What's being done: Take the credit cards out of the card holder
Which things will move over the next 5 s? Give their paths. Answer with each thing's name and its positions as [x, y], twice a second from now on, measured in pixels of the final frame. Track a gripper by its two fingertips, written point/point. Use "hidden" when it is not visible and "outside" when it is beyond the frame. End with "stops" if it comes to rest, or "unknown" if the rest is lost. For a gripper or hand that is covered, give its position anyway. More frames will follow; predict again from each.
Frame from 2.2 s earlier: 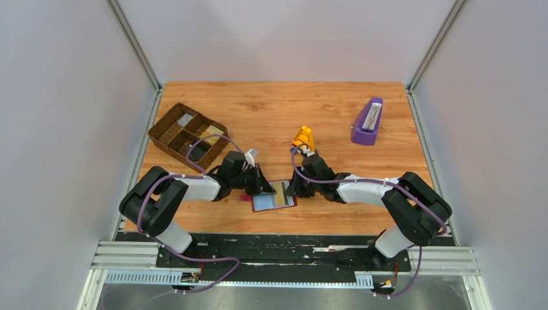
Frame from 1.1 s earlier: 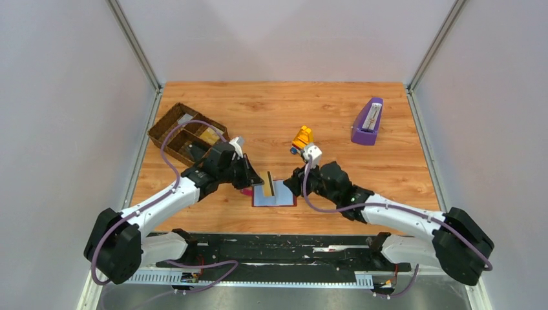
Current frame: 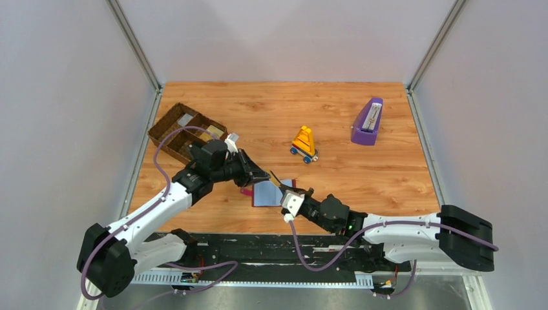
gold credit card: [276, 180] [275, 179] [272, 174] [272, 187] [275, 205] [276, 202] [277, 198] [281, 180] [282, 184] [283, 189] [285, 193]
robot's left gripper: [268, 176]/[270, 175] [257, 172]/[264, 169] [256, 171]/[264, 170] [265, 174]/[273, 177] [273, 183]/[277, 187] [280, 192]/[280, 192] [282, 185]/[282, 185] [277, 164]/[277, 164] [274, 163]/[278, 161] [277, 174]/[281, 175] [279, 181]/[280, 181]
robot's right gripper: [280, 186]/[280, 186] [282, 189]/[282, 189] [282, 181]/[282, 181] [288, 190]/[288, 190] [283, 198]/[283, 198] [281, 196]/[281, 196] [284, 189]/[290, 186] [284, 183]/[289, 181] [286, 187]/[286, 187] [292, 197]/[292, 197] [293, 201]/[293, 201]

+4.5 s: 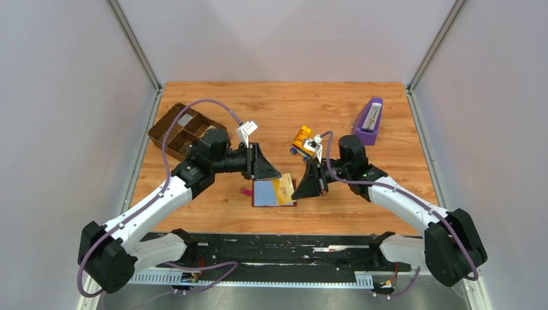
gold credit card: [283, 188] [285, 192] [272, 178] [243, 141] [213, 122] [203, 125] [204, 127] [209, 130] stops
robot's left gripper: [276, 173]/[281, 174] [279, 181]/[280, 181] [274, 178]/[274, 178] [240, 133]/[240, 133] [200, 115]/[200, 115] [193, 117]/[193, 117] [194, 120]/[194, 120] [200, 122]/[200, 122] [204, 125]/[204, 124] stops
robot's right gripper: [292, 196]/[292, 196] [293, 201]/[293, 201] [293, 199]/[292, 195] [297, 193]/[300, 179] [298, 190]/[304, 178] [295, 187]/[302, 177] stops

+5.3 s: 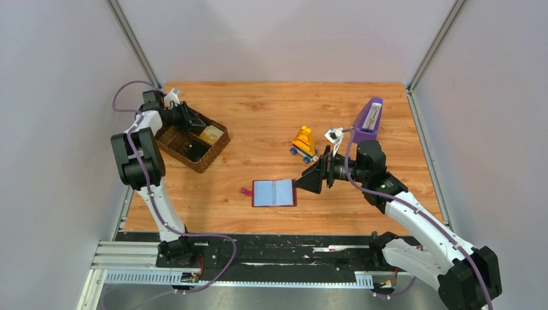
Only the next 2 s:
robot's left gripper: [203, 126]/[206, 124] [208, 122]/[211, 120] [232, 129]/[239, 129] [234, 157]/[250, 161] [232, 157]/[249, 163]
robot's right gripper: [294, 183]/[301, 173] [295, 171]/[310, 169] [304, 159]/[324, 160] [313, 158]/[333, 159] [318, 158]/[338, 159]

